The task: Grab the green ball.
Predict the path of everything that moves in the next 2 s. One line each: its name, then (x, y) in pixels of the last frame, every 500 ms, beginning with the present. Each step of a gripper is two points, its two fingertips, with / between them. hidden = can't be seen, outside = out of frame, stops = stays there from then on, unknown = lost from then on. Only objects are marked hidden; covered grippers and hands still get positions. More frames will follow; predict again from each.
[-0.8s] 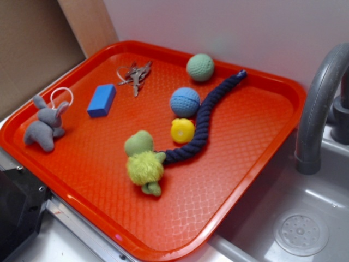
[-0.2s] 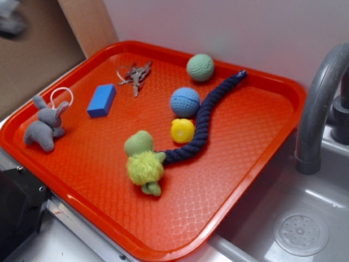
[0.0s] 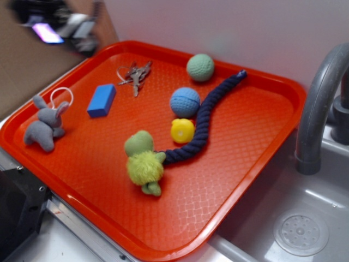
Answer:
green ball: (200, 68) (200, 68) (200, 68) (193, 64) (187, 64)
robot's right gripper: (69, 41)/(97, 48) (164, 50)/(194, 58) (178, 50)/(204, 60) (176, 62)/(190, 66) (174, 60)/(185, 65)

